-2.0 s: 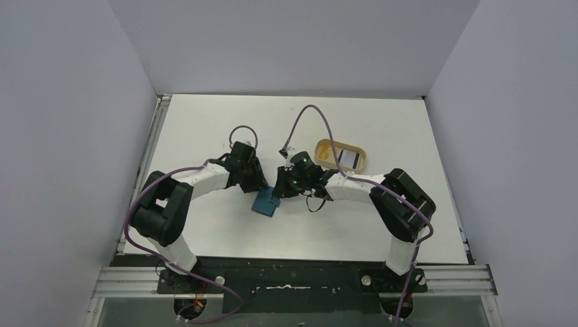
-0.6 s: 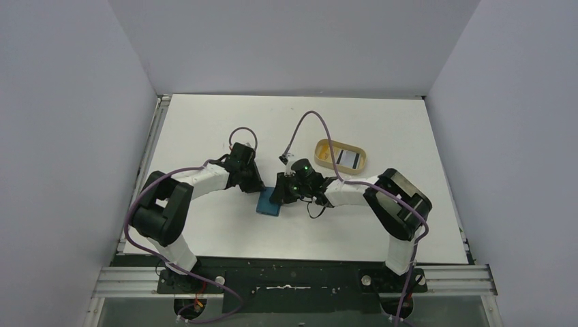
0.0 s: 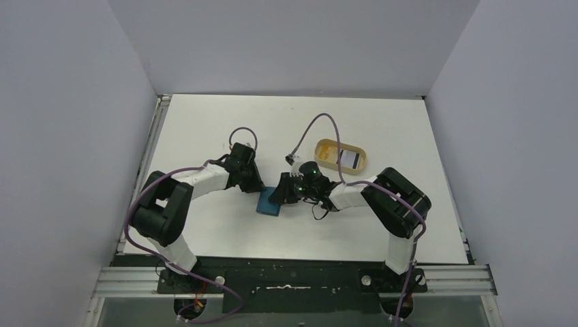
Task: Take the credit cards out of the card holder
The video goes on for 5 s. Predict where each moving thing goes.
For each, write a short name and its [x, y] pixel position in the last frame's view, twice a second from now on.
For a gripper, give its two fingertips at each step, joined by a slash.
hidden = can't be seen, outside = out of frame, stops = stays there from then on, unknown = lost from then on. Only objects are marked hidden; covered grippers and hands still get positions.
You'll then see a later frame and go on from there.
blue card holder: [269, 201] [269, 201] [267, 202] [265, 202] [263, 202] [261, 202] [259, 203] [258, 206] [257, 206] [262, 209] [264, 213]
robot's left gripper: [263, 189]/[264, 188] [262, 189]/[263, 189] [260, 191]/[261, 190] [257, 191]/[258, 190] [256, 190]/[257, 189] [255, 189]/[256, 189] [250, 191]/[251, 191] [247, 196]/[249, 195] [246, 198]/[256, 189] [251, 202]/[259, 194] [251, 219]/[260, 212]
robot's right gripper: [269, 199]/[270, 199] [277, 190]/[286, 189] [282, 204]/[289, 204] [271, 197]/[275, 199] [265, 203]/[270, 206] [267, 207]/[274, 211] [268, 208]/[275, 211] [266, 200]/[269, 204] stops

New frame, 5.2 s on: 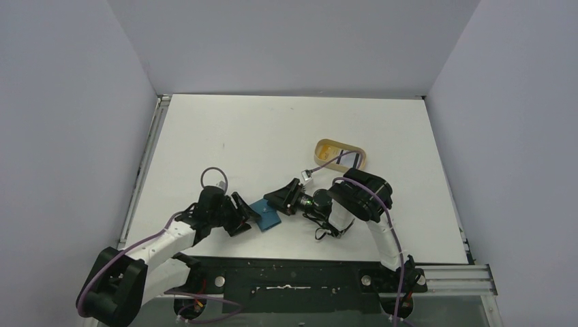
robot's left gripper: [250, 228]/[259, 219] [257, 227]/[263, 217] [246, 223]/[251, 212] [256, 215]/[261, 204] [255, 214]/[255, 214] stops
robot's right gripper: [264, 199]/[267, 205] [264, 199]/[267, 205] [263, 199]/[266, 205] [263, 199]/[266, 205] [265, 198]/[268, 204] [267, 202]/[277, 205] [267, 209]/[277, 209] [267, 211]/[277, 210] [267, 200]/[276, 198] [264, 208]/[269, 207] [264, 208]/[269, 207]

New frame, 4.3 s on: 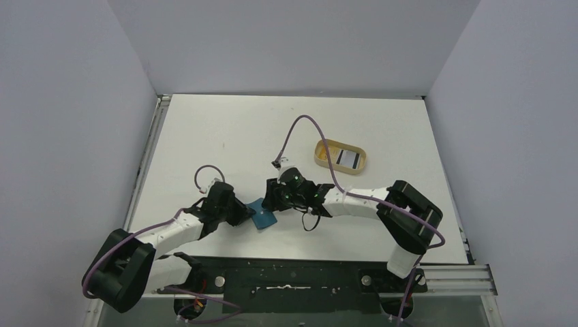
robot's left gripper: [253, 212]/[253, 212] [253, 212]/[253, 212] [253, 211]/[253, 211] [253, 211]/[253, 211] [252, 210]/[252, 210] [251, 208]/[251, 208] [252, 206]/[252, 205] [253, 202]/[254, 202] stops
robot's right gripper: [263, 205]/[269, 203] [265, 210]/[269, 208] [263, 208]/[267, 207] [262, 209]/[266, 208] [259, 208]/[264, 207] [258, 209]/[263, 207] [256, 208]/[264, 205] [261, 211]/[268, 207] [260, 210]/[266, 206] [259, 200]/[263, 200] [250, 199]/[253, 200]

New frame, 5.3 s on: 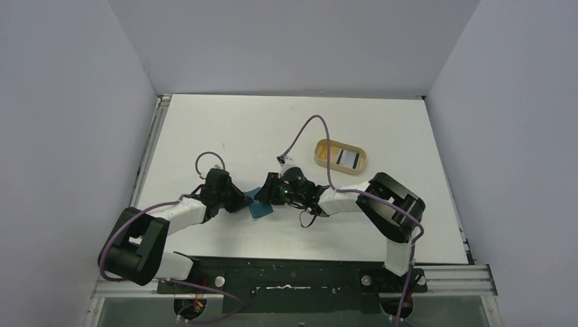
robot's left gripper: [251, 201]/[251, 201] [251, 201]/[251, 201] [251, 201]/[251, 201] [251, 201]/[251, 201] [251, 201]/[251, 201] [251, 200]/[251, 200] [251, 200]/[252, 200] [251, 200]/[251, 200] [251, 199]/[252, 198] [239, 194]/[256, 180] [217, 167]/[236, 154]
robot's right gripper: [255, 197]/[260, 197] [265, 193]/[269, 192] [265, 203]/[269, 202] [264, 204]/[267, 203] [266, 201]/[269, 200] [264, 203]/[267, 202] [263, 203]/[266, 202] [262, 203]/[265, 202] [252, 202]/[266, 198] [269, 183]/[290, 178] [288, 176]/[310, 175]

